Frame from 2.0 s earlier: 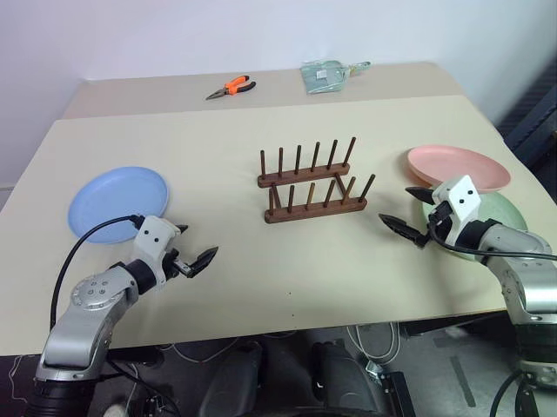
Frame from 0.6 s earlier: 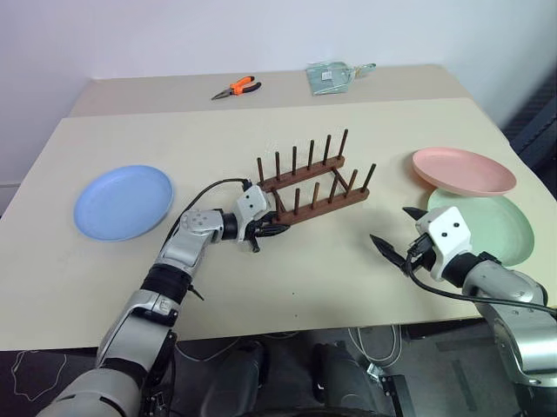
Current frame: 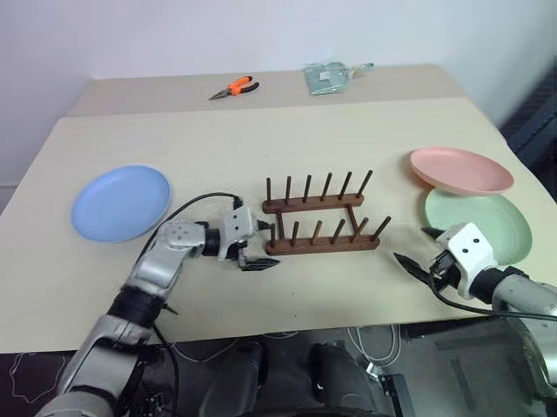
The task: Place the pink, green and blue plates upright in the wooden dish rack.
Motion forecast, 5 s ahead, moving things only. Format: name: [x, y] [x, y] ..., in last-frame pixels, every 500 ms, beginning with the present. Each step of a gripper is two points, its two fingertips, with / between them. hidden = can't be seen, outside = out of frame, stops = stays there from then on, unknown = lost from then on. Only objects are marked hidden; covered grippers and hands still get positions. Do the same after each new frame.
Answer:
wooden dish rack: [322, 217] [322, 217] [310, 187] [307, 182] stops
pink plate: [460, 169] [460, 169] [460, 169] [460, 169] [469, 160] [412, 103] [374, 103] [364, 148] [359, 148] [354, 148] [353, 149]
green plate: [477, 224] [477, 224] [477, 224] [477, 224] [477, 224] [477, 224] [477, 224] [477, 224] [479, 223] [481, 221] [490, 105]
left gripper: [275, 226]/[281, 262] [283, 268]/[285, 275] [278, 223]/[282, 229] [280, 229]/[283, 234] [288, 233]/[291, 239] [283, 232]/[287, 237] [280, 231]/[285, 236] [280, 231]/[285, 236] [285, 233]/[289, 238] [289, 234]/[293, 240] [285, 233]/[289, 239]
right gripper: [393, 253]/[421, 228] [372, 255]/[377, 251] [352, 217]/[357, 214] [412, 194]/[431, 173] [450, 190]/[458, 178] [402, 133]/[410, 128] [367, 119]/[376, 117] [354, 148]/[363, 147] [395, 186]/[402, 180] [435, 224]/[441, 214] [446, 121]/[464, 116]

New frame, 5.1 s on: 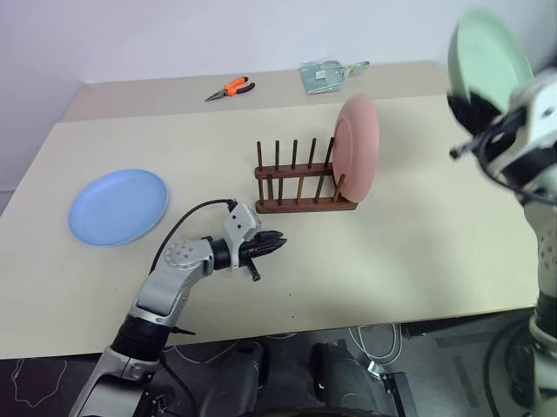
green plate: [492, 76] [315, 70] [309, 113] [306, 135] [305, 149] stops
blue plate: [119, 205] [119, 205] [119, 205] [119, 205] [119, 205] [117, 206] [143, 179] [212, 115] [223, 120] [224, 63] [239, 105]
left gripper: [284, 233]/[287, 239] [259, 224]/[264, 229] [253, 217]/[262, 225] [243, 209]/[257, 221] [172, 184]/[200, 195] [116, 215]/[127, 226] [110, 196]/[113, 203] [160, 107]/[163, 114] [158, 109]/[184, 103] [33, 154]/[91, 152] [194, 203]/[231, 217]
right gripper: [447, 93]/[468, 90] [319, 34]/[329, 34] [303, 74]/[323, 63] [293, 86]/[327, 59] [269, 130]/[299, 74] [242, 183]/[256, 125] [232, 201]/[238, 146] [227, 200]/[227, 149] [225, 181]/[223, 175] [211, 131]/[216, 124] [230, 109]/[238, 108]

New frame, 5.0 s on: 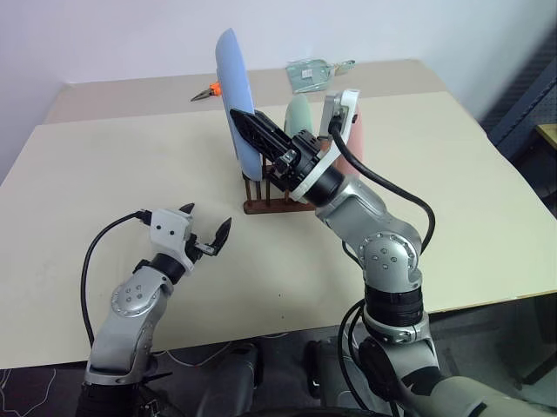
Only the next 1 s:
blue plate: [239, 105] [247, 125] [255, 144]
right gripper: [230, 109]/[238, 108] [230, 112]/[248, 107] [228, 113]/[257, 103]

